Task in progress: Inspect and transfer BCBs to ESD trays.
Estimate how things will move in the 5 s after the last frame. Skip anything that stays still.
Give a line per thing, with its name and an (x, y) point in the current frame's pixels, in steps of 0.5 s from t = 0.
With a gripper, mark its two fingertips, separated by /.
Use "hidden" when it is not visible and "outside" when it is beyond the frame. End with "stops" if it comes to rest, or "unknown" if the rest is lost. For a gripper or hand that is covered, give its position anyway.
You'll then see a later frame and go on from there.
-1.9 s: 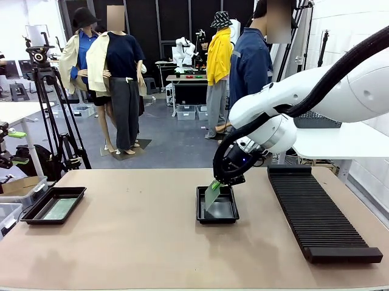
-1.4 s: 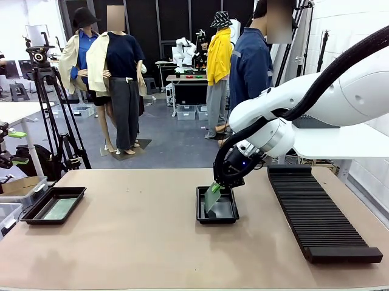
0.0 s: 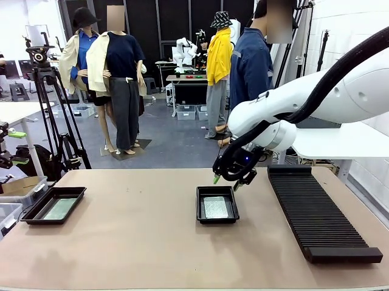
robot's left gripper: (25, 138)/(27, 161) (25, 138)/(27, 161) (25, 138)/(27, 161) (25, 138)/(27, 161) (25, 138)/(27, 161) (25, 138)/(28, 161) (45, 134)/(43, 156) (72, 144)/(67, 165) (108, 143)/(96, 162) (141, 151)/(123, 165) (166, 166)/(146, 177)
robot's right gripper: (233, 190)/(215, 183) (240, 186)/(217, 178) (240, 186)/(217, 178) (240, 186)/(217, 178) (240, 186)/(217, 178) (240, 186)/(217, 178) (247, 174)/(226, 161) (265, 160)/(248, 143) (290, 155)/(278, 133) (307, 153)/(300, 129) (322, 158)/(319, 134)

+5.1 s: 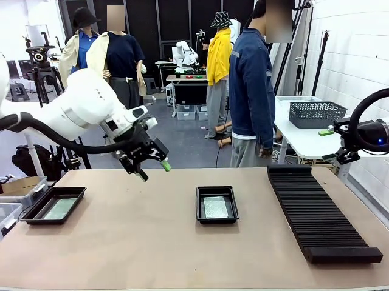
green circuit board: (215, 207) (215, 207) (215, 207) (215, 207) (215, 207) (215, 207) (215, 207) (215, 208) (214, 209) (211, 207) (199, 198)
black plastic tray: (217, 205) (217, 205) (217, 205) (217, 205) (217, 205) (217, 205) (217, 205) (216, 206) (215, 206) (211, 204) (196, 195)
robot's left gripper: (169, 170)/(148, 179) (182, 186)/(159, 192) (195, 191)/(171, 197) (206, 197)/(183, 202) (211, 197)/(188, 202) (211, 198)/(192, 202) (205, 201)/(196, 203) (200, 203)/(199, 203) (200, 202)/(199, 202) (199, 201)/(198, 201) (184, 187)/(183, 187)

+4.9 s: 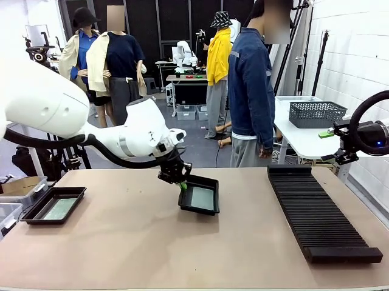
green circuit board: (202, 198) (185, 198) (167, 197) (151, 198) (126, 198) (119, 201) (112, 203) (105, 206) stops
black plastic tray: (199, 195) (182, 195) (163, 193) (146, 195) (122, 195) (114, 197) (107, 200) (101, 202) stops
robot's left gripper: (187, 189)/(186, 189) (169, 188)/(169, 188) (150, 187)/(149, 187) (132, 189)/(132, 189) (109, 188)/(108, 188) (91, 192)/(90, 192) (86, 197)/(86, 197) (90, 195)/(84, 197) (92, 182)/(75, 185) (93, 181)/(71, 186) (93, 180)/(71, 185)

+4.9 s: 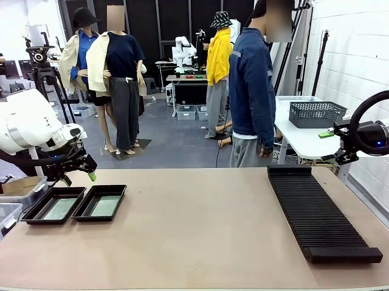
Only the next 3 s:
robot's left gripper: (93, 180)/(71, 185) (93, 180)/(71, 185) (93, 180)/(71, 185) (91, 174)/(69, 181) (63, 136)/(46, 154) (41, 129)/(37, 153) (42, 133)/(41, 158)

